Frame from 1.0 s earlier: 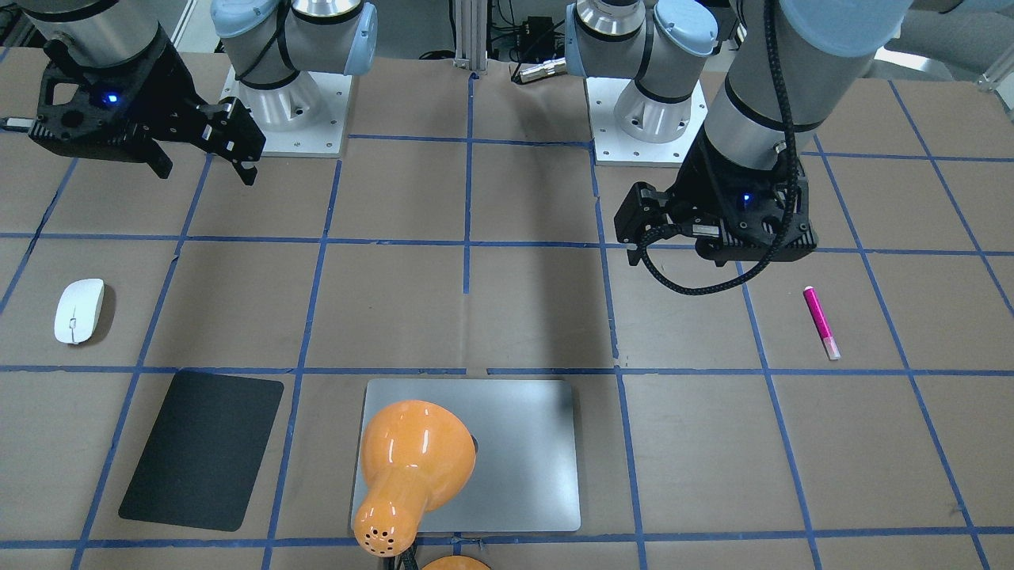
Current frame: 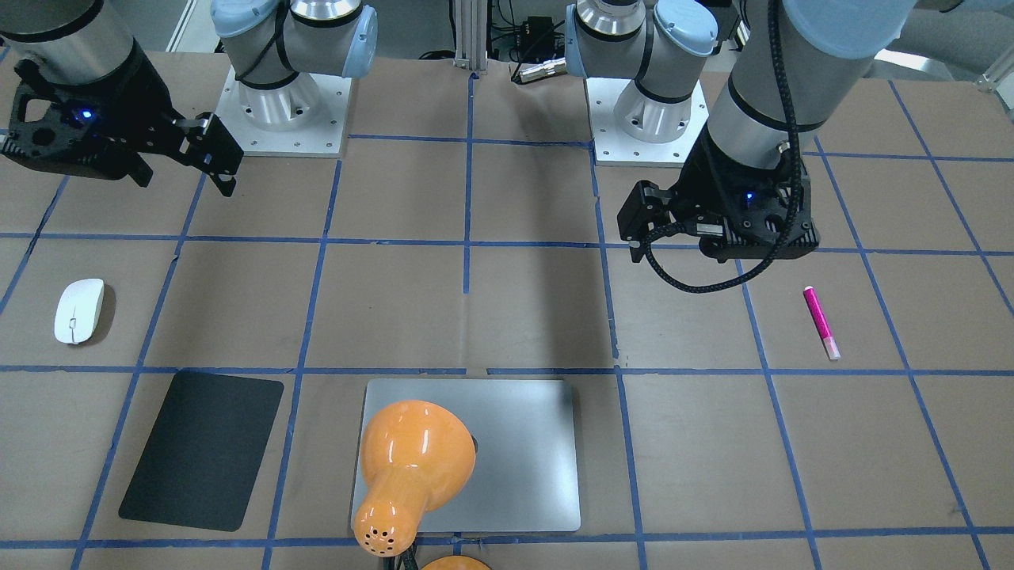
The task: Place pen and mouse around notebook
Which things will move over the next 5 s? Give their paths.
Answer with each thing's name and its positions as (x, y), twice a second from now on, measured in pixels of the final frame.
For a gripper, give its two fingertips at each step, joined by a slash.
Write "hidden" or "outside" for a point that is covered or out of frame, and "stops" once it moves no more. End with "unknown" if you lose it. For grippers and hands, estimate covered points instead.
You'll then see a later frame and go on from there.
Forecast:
pink pen: (821, 323) (821, 323) (821, 323) (821, 323) (821, 323) (808, 319) (793, 314) (746, 311) (639, 315) (558, 324) (483, 332)
robot's left gripper: (716, 256)/(639, 257) (787, 249)/(717, 249) (853, 284)/(794, 281) (850, 312)/(798, 308) (840, 319)/(795, 316) (820, 325)/(809, 324) (820, 314)/(811, 315) (747, 310)/(739, 313) (641, 314)/(634, 320) (547, 331)/(542, 339) (470, 336)/(467, 346)
robot's right gripper: (227, 192)/(151, 182) (139, 215)/(68, 196) (109, 227)/(39, 215) (77, 229)/(10, 222) (66, 233)/(0, 227) (62, 254)/outside (69, 265)/(4, 267) (74, 279)/(11, 282) (89, 290)/(31, 295) (99, 304)/(43, 309) (101, 308)/(46, 312)

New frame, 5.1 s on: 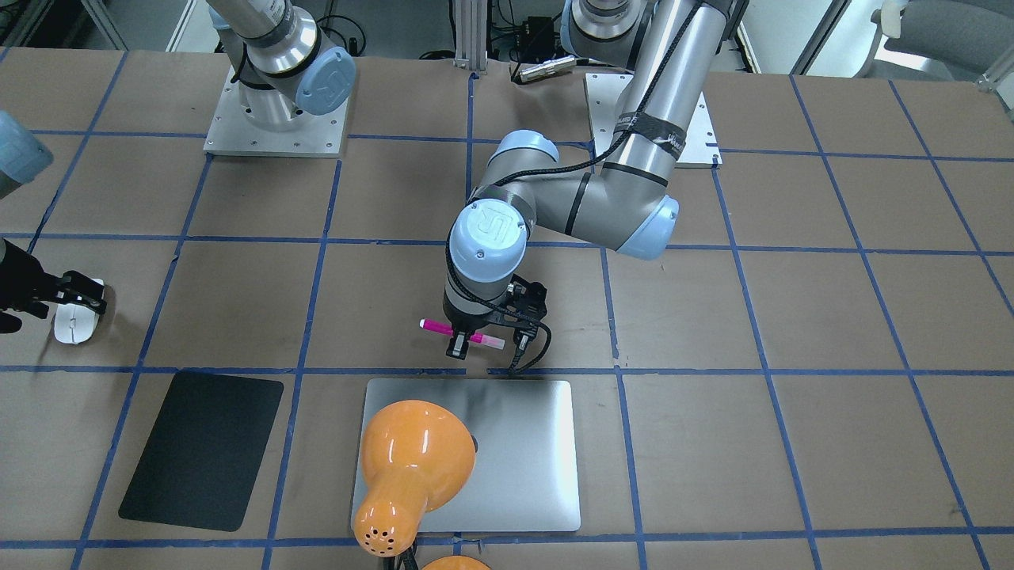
white computer mouse: (79, 310) (79, 310) (73, 312) (65, 315) (63, 322) (99, 366) (140, 412) (181, 456) (187, 458) (194, 461) (198, 462)
robot's left gripper: (464, 331)/(462, 340) (467, 316)/(465, 325) (478, 308)/(466, 342) (517, 297)/(474, 338) (599, 242)/(534, 263) (686, 224)/(614, 222) (709, 229)/(635, 228) stops
robot's right gripper: (102, 309)/(48, 312) (102, 309)/(54, 312) (98, 310)/(60, 312) (93, 309)/(56, 311) (84, 318)/(44, 320) (121, 362)/(79, 362) (165, 418)/(123, 416) (207, 455)/(165, 454) (216, 459)/(175, 458) (223, 453)/(161, 451) (214, 411)/(148, 408)

